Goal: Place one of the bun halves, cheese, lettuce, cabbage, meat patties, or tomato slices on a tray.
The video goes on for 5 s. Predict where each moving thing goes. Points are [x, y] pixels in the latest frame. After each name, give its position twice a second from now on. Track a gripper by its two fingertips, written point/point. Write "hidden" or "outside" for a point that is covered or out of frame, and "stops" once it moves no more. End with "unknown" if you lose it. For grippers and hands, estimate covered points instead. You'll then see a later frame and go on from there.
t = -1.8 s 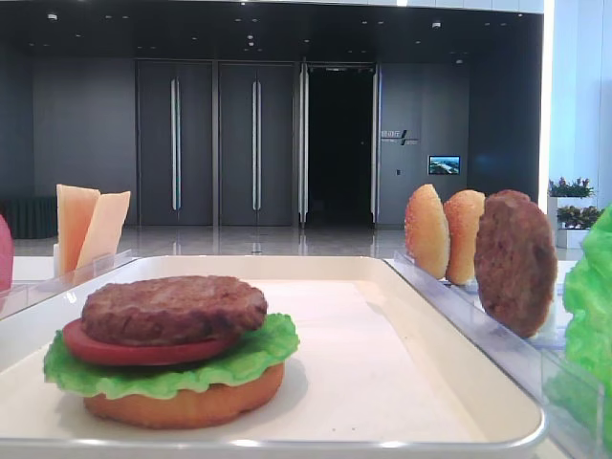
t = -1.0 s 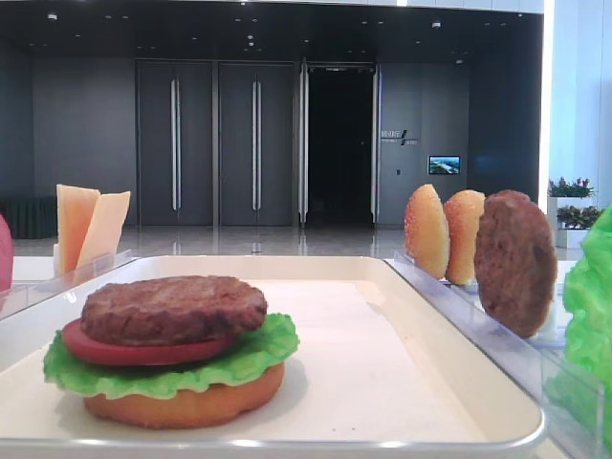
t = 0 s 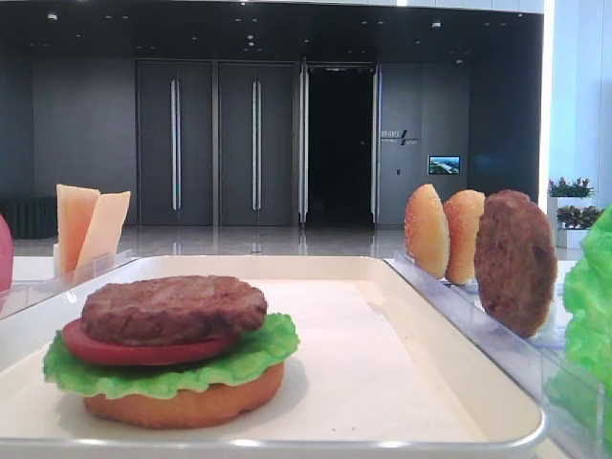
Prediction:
black robot gripper: outside outside outside [0, 109]/[10, 110] [27, 125]/[49, 127] [56, 142]/[89, 145] [85, 159]/[130, 162] [86, 179]/[133, 183] [85, 199]/[133, 204] [84, 218]/[132, 224] [82, 227]/[122, 233]

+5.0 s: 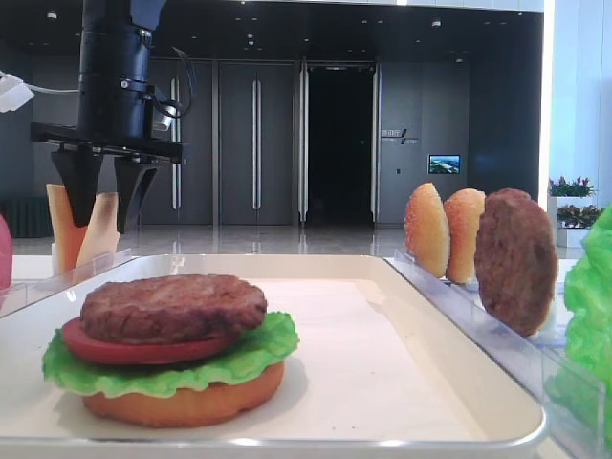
pale yellow cheese slice: [99, 236] [97, 234] [103, 167] [100, 97] [59, 39] hidden hidden [74, 10] [160, 3] hidden [98, 32]
black robot gripper: [81, 227]/[123, 233] [92, 226]/[103, 232] [99, 158]/[107, 163] [97, 87]/[104, 90] outside outside outside outside outside outside [59, 26]/[73, 0]

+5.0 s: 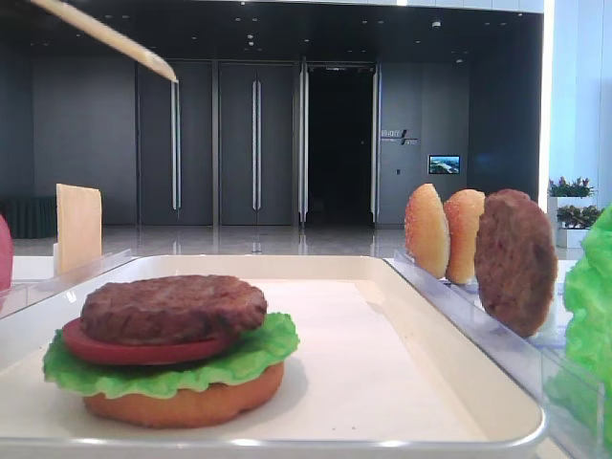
pale yellow cheese slice: [98, 32] [83, 110] [107, 151] [132, 193] [156, 234] [152, 251] [163, 248] [166, 248] [158, 259] [155, 265] [155, 263]
black robot gripper: [59, 26]/[73, 0] [58, 111]/[75, 83] [86, 154]/[102, 124] [113, 197]/[129, 165] [140, 240]/[157, 206] [119, 256]/[166, 185] [129, 250]/[178, 167] [136, 250]/[181, 170] [113, 263]/[170, 185] [90, 264]/[156, 194] [88, 232]/[135, 171]

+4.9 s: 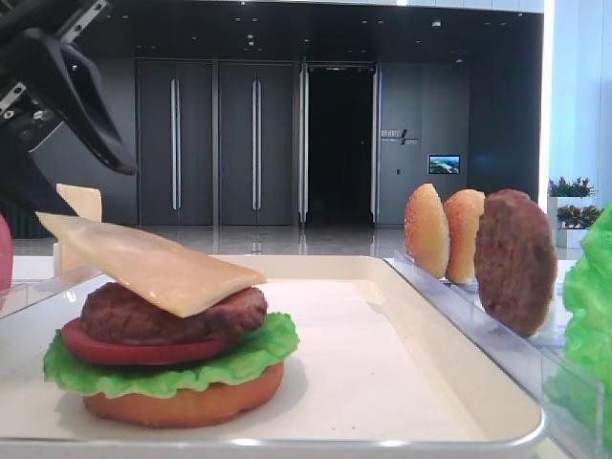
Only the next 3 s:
pale yellow cheese slice: [155, 262] [155, 271] [155, 279] [155, 286] stops

